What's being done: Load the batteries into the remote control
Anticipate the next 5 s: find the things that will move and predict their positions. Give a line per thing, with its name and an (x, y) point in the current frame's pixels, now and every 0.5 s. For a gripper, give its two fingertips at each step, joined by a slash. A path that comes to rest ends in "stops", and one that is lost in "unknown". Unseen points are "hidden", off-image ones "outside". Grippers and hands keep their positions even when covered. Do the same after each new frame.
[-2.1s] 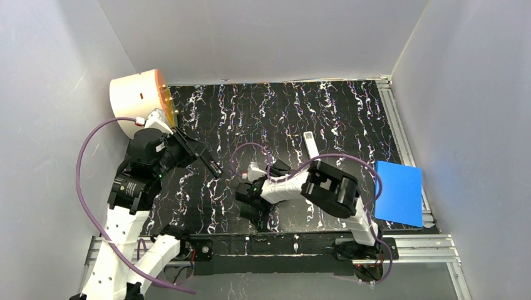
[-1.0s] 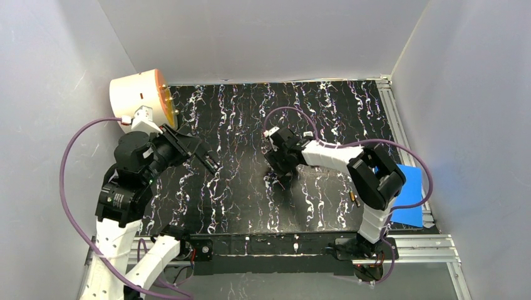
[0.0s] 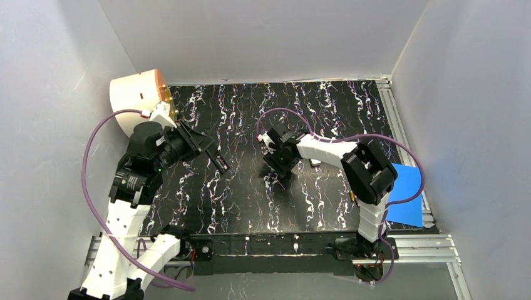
black remote control: (214, 157) (222, 160) (242, 157) (259, 150) (268, 144) stops
robot's left gripper: (210, 139)/(212, 138) (216, 142)/(218, 141) (238, 147)/(240, 145) (260, 134)/(261, 133) (268, 129)/(269, 127) stops
robot's right gripper: (281, 176)/(289, 168) (282, 173)/(289, 168) (286, 165)/(295, 161) (281, 160)/(290, 155) (276, 157)/(284, 152) (274, 160)/(282, 155) stops

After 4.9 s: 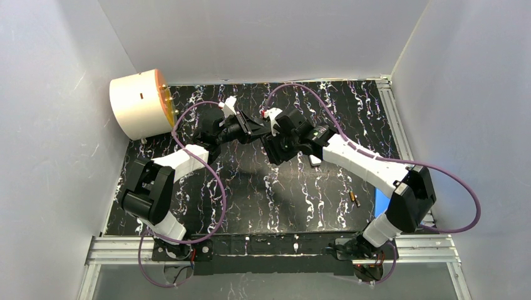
black remote control: (266, 142) (266, 141) (266, 141) (266, 141) (272, 138) (275, 132) (276, 125) (276, 123) (276, 123) (273, 120) (269, 119)
robot's left gripper: (269, 132)/(270, 130) (269, 131)/(270, 129) (270, 131)/(271, 129) (271, 131)/(272, 129) (271, 130)/(272, 128) (273, 119)/(274, 117) (274, 113)/(275, 111) (275, 110)/(275, 108) (276, 109)/(276, 106) (273, 108)/(273, 105) (270, 107)/(270, 105)
robot's right gripper: (270, 160)/(278, 155) (271, 159)/(279, 154) (269, 159)/(279, 153) (264, 157)/(279, 148) (268, 142)/(286, 138) (281, 131)/(295, 140) (280, 119)/(287, 131) (278, 123)/(281, 128) (274, 121)/(275, 125) (270, 120)/(270, 122) (265, 114)/(265, 116)

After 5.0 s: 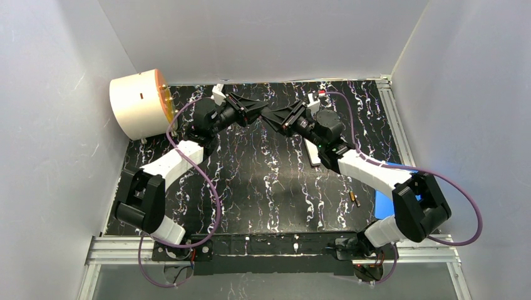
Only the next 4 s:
black remote control: (269, 119) (271, 123) (268, 125) (268, 128) (272, 133) (282, 155) stops
robot's left gripper: (269, 107)/(269, 104) (270, 111)/(270, 109) (274, 115)/(274, 114) (274, 118)/(274, 117) (238, 133)/(251, 123) (198, 161)/(221, 150) (195, 177)/(218, 165) (188, 173)/(212, 162) (151, 162)/(178, 154)
robot's right gripper: (264, 113)/(264, 115) (266, 108)/(270, 117) (264, 128)/(267, 130) (262, 132)/(262, 132) (267, 137)/(268, 137) (285, 155)/(286, 155) (279, 158)/(293, 151) (301, 137)/(327, 137) (365, 119)/(396, 127)

